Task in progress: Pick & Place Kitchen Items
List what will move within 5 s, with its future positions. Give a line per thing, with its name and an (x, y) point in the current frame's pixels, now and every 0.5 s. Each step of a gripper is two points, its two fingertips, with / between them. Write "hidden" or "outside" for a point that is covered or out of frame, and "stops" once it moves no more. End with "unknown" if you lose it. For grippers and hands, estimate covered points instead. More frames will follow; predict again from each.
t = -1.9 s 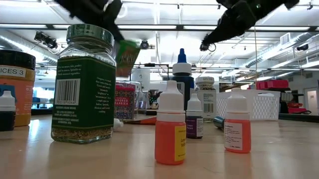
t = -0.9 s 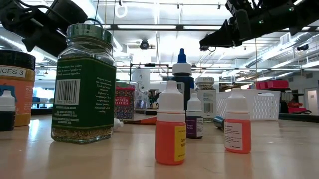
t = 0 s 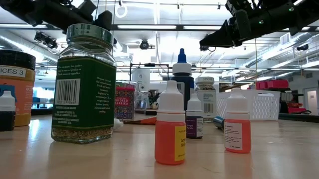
robot's left gripper: (111, 44)/(117, 41) (112, 47)/(117, 45) (117, 46)/(121, 44) (117, 46)/(121, 44) (126, 32)/(128, 28) (129, 27)/(130, 20) (128, 29)/(130, 22) (128, 29)/(130, 22) (128, 31)/(129, 24) (128, 30)/(130, 24) (129, 17)/(130, 11)
robot's right gripper: (199, 44)/(200, 44) (199, 44)/(200, 44) (199, 44)/(200, 44) (199, 44)/(199, 44) (199, 44)/(199, 44) (199, 42)/(199, 43) (198, 37)/(198, 38) (201, 17)/(198, 24) (278, 13)/(261, 37) outside outside

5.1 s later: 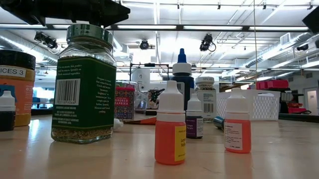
spice jar with tan label: hidden hidden hidden (314, 89) (272, 74) (236, 68) (242, 89) (238, 101) (234, 102) stops
robot's left gripper: (128, 16)/(130, 10) (129, 16)/(130, 11) (129, 16)/(130, 10) (129, 16)/(130, 10) (129, 16)/(130, 10) (129, 16)/(130, 10) (129, 17)/(130, 11) (129, 19)/(130, 12) (129, 19)/(130, 12) (129, 22)/(130, 15) (129, 25)/(130, 17)
robot's right gripper: outside outside outside outside (269, 48)/(257, 48) (241, 63)/(241, 62) (240, 86)/(246, 85) (240, 99)/(246, 97) (236, 88)/(243, 87) (220, 73)/(227, 80) (207, 62)/(208, 71)

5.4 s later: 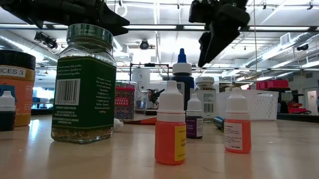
spice jar with white barcode label: (205, 99) (205, 99) (205, 99) (205, 99) (206, 99) (215, 85) (225, 67) (228, 79) (225, 97) (221, 101) (218, 102)
robot's right gripper: (206, 64)/(200, 68) (207, 43)/(201, 50) (205, 60)/(198, 65) (199, 81)/(199, 83) (197, 93)/(198, 94) (192, 80)/(195, 85) (214, 44)/(222, 47) (222, 76)/(232, 77) (216, 97)/(226, 97) (212, 95)/(223, 95) (205, 88)/(216, 90)

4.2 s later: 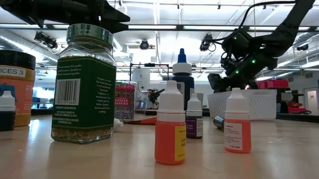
oregano jar with green label: (85, 85) (85, 85) (85, 85) (85, 85) (85, 85) (85, 85) (85, 85) (85, 85) (93, 86) (100, 87) (108, 88)
robot's left gripper: (128, 27)/(130, 19) (128, 27)/(130, 20) (128, 30)/(130, 23) (127, 33)/(129, 26) (128, 32)/(129, 25) (119, 3)/outside outside (132, 9)/outside (125, 46)/(95, 20) (116, 60)/(83, 40) (126, 63)/(110, 50)
robot's right gripper: (214, 95)/(224, 96) (211, 95)/(222, 95) (199, 82)/(209, 85) (185, 55)/(190, 63) (187, 29)/(182, 43) (191, 27)/(183, 40) (191, 27)/(183, 39) stops

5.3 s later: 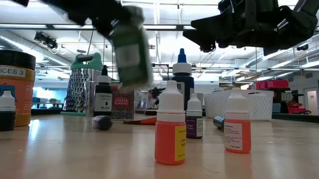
oregano jar with green label: (131, 50) (158, 49) (164, 49) (168, 44) (169, 41) (170, 42) (179, 52) (201, 71) (216, 86) (221, 95) (222, 100)
robot's left gripper: (142, 29)/(133, 16) (158, 37)/(161, 29) (164, 36)/(167, 29) (166, 32)/(168, 25) (168, 28)/(170, 21) (168, 27)/(170, 20) (167, 29)/(170, 21) (164, 35)/(168, 29) (163, 38)/(167, 31) (164, 37)/(167, 31) (165, 29)/(167, 20)
robot's right gripper: (190, 26)/(183, 35) (186, 30)/(182, 37) (172, 37)/(171, 43) (169, 31)/(167, 40) (165, 26)/(164, 34) (165, 29)/(164, 35) (166, 44)/(167, 48) (199, 72)/(208, 69) (210, 88)/(220, 88) (209, 90)/(220, 89) (194, 63)/(204, 63)

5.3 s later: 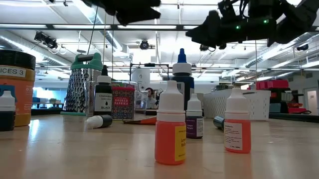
orange spice jar with black lid: (12, 88) (12, 88) (12, 88) (23, 80) (52, 58) (99, 18) (154, 32) (176, 45) (184, 41) (190, 47) (206, 65)
robot's left gripper: (159, 15)/(159, 3) (89, 33)/(81, 19) (50, 59)/(41, 43) (24, 84)/(7, 76) (52, 70)/(43, 63) (104, 9)/outside (157, 34)/(157, 33) (176, 40)/(176, 39) (182, 33)/(182, 32) (180, 31)/(183, 32) (166, 22)/(174, 23)
robot's right gripper: (185, 34)/(191, 39) (185, 35)/(190, 40) (185, 36)/(190, 41) (185, 37)/(190, 41) (185, 35)/(190, 40) (185, 34)/(190, 39) (185, 13)/(181, 24) (182, 36)/(179, 41) (180, 40)/(180, 43) (181, 45)/(181, 47) (205, 74)/(214, 73)

